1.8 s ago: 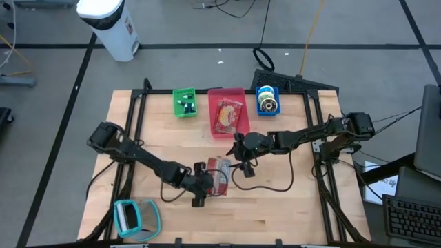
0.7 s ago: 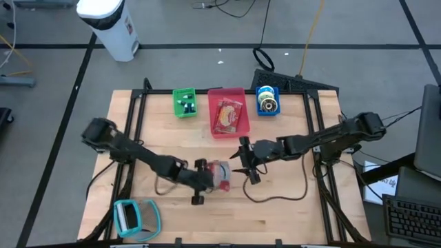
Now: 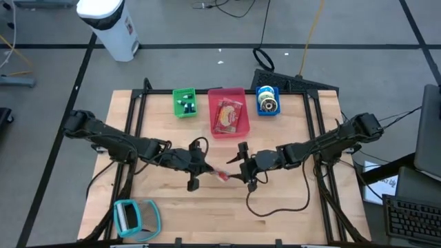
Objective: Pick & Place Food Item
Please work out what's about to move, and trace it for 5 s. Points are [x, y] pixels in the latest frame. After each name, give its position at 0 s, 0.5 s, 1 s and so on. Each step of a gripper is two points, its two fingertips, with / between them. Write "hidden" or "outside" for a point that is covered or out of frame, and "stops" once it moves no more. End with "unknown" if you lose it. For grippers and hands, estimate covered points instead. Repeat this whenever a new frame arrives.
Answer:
red food packet: [215, 173] [216, 170] [216, 169] [215, 168] [220, 143] [225, 119] [226, 112] [227, 115] stops
robot's left gripper: [214, 168]/[214, 168] [214, 167]/[214, 167] [213, 166]/[213, 166] [213, 167]/[213, 169] [203, 159]/[202, 165] [197, 152]/[197, 158] [197, 145]/[198, 151] [197, 142]/[198, 148] [197, 142]/[198, 148] [190, 133]/[192, 138] [182, 135]/[184, 140]
robot's right gripper: [229, 175]/[226, 164] [226, 177]/[224, 166] [222, 173]/[221, 164] [222, 171]/[222, 170] [225, 145]/[225, 144] [227, 112]/[227, 112] [228, 111]/[228, 111] [230, 109]/[231, 108] [229, 109]/[233, 99] [242, 98]/[249, 87] [265, 110]/[273, 99]

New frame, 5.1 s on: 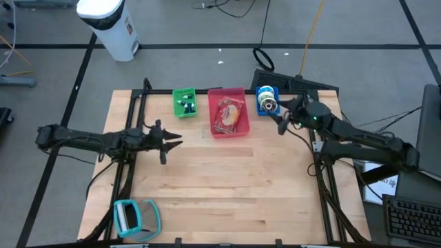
robot's right gripper: [268, 112]/[275, 101] [275, 117]/[281, 107] [276, 123]/[280, 112] [276, 124]/[281, 113] [275, 126]/[280, 115] [273, 133]/[276, 121] [272, 139]/[275, 126] stops

